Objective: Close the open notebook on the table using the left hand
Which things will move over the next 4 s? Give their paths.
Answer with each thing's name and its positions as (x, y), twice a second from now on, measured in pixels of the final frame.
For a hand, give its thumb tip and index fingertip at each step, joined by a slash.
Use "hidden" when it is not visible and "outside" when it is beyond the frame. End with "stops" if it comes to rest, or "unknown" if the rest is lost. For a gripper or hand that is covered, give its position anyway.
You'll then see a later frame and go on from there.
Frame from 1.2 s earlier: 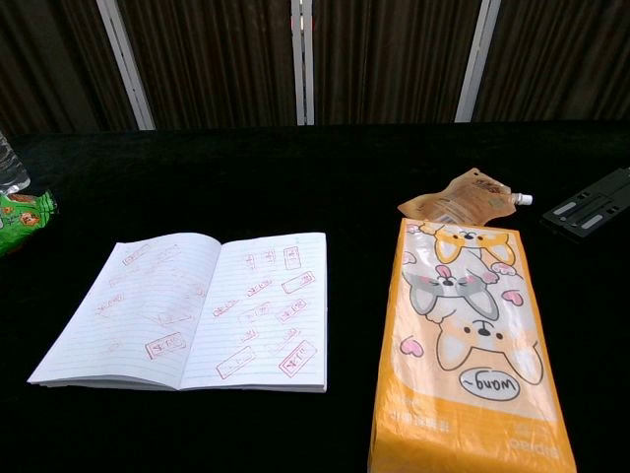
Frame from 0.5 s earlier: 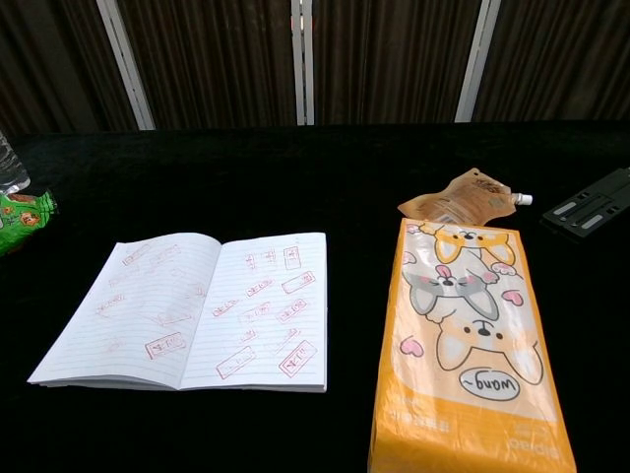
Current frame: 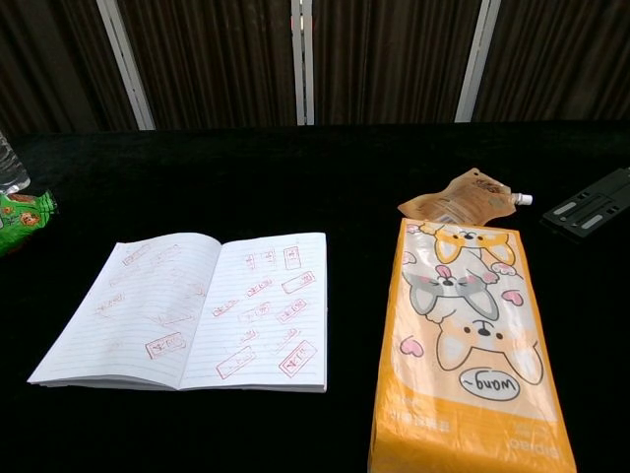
yellow and white notebook: (194, 314) (194, 314) (194, 314) (193, 314) (189, 309) (198, 292) (232, 300) (243, 312) (243, 313)
left robot hand: outside (5, 388)/(78, 257) (53, 389)/(121, 274) (68, 386)/(132, 278) (75, 358)/(134, 261) (100, 302)/(157, 206) (144, 276)/(197, 171) (92, 289)/(141, 168) outside

